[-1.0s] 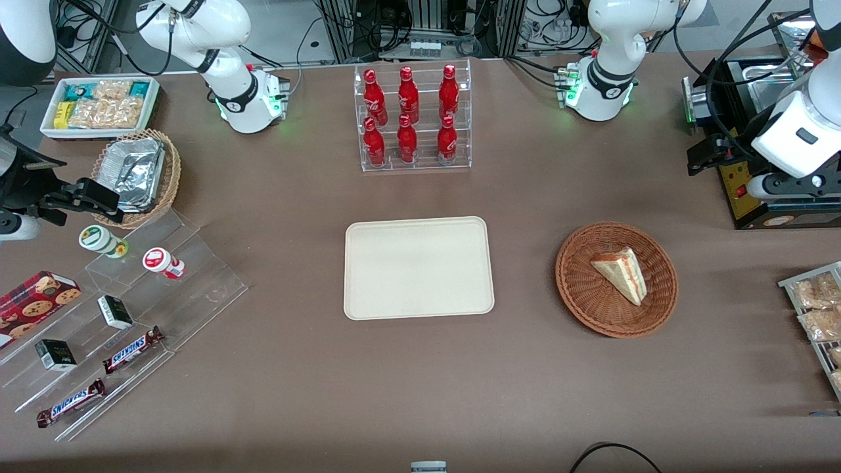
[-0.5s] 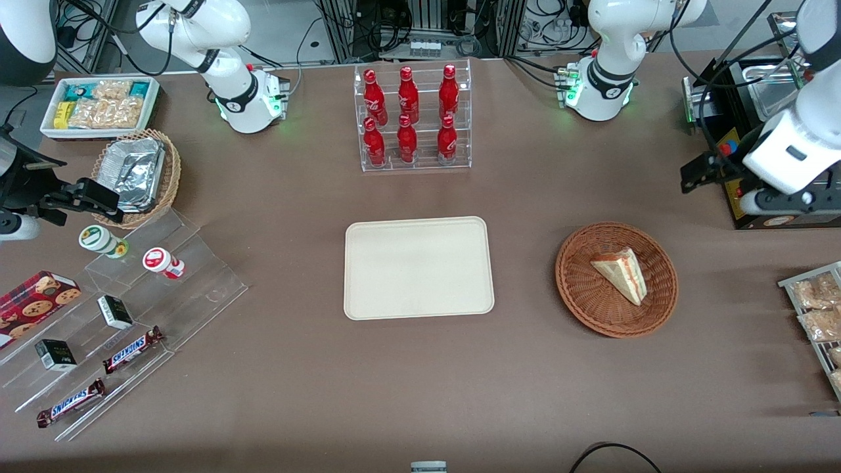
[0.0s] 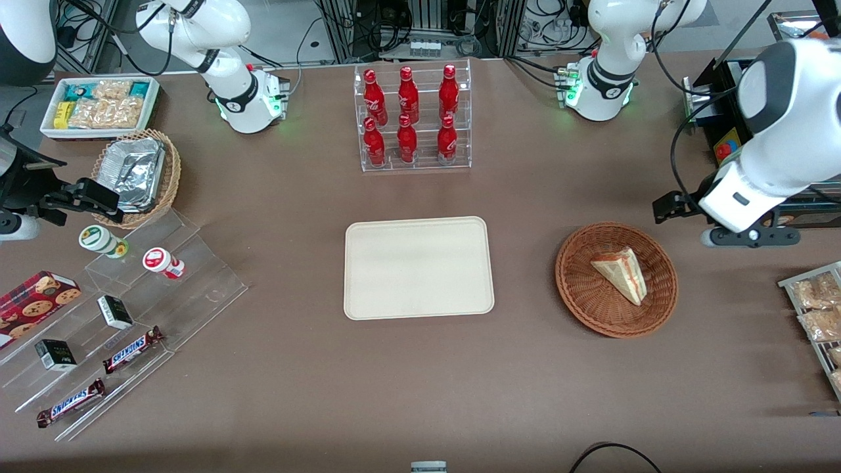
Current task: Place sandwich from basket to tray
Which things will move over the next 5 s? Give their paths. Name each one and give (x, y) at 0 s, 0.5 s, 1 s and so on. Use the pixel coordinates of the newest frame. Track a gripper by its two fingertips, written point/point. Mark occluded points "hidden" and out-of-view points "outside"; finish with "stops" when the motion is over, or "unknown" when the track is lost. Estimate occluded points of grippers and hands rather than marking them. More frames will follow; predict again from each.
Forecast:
triangular sandwich: (623, 273) (623, 273) (623, 273) (623, 273) (623, 273) (623, 273) (618, 272) (602, 266) (586, 261) (537, 259) (472, 259)
gripper: (658, 219)/(706, 219) (636, 239)/(678, 238) (629, 246)/(667, 240) (628, 266)/(654, 242) (624, 272)/(645, 245) (613, 276)/(634, 251) (608, 277)/(627, 255) (613, 263)/(621, 254) (600, 246)/(606, 241) (533, 240)/(541, 237) (463, 239)/(470, 237)

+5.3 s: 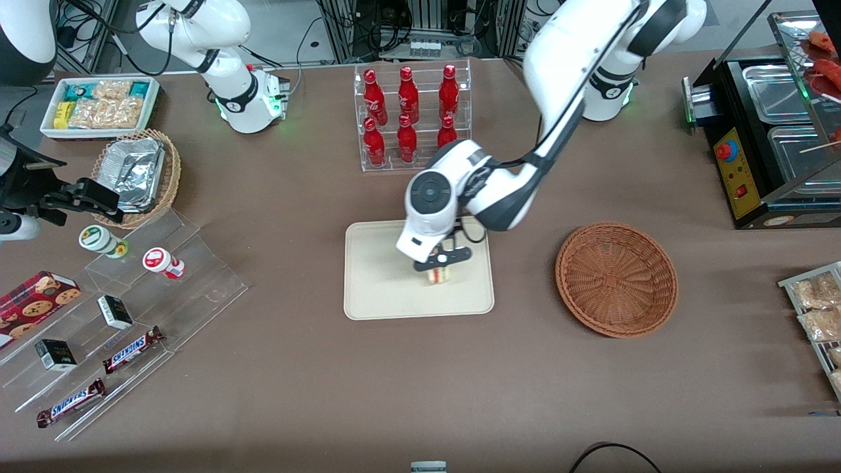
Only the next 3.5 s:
triangular sandwich: (439, 259) (419, 266) stops
gripper: (430, 240)/(437, 239) (410, 251)/(417, 249) (413, 254)/(419, 252) (402, 258)/(427, 250) (394, 253)/(430, 242) (422, 250)/(461, 238) (491, 269)/(533, 259) (558, 255)/(604, 250)

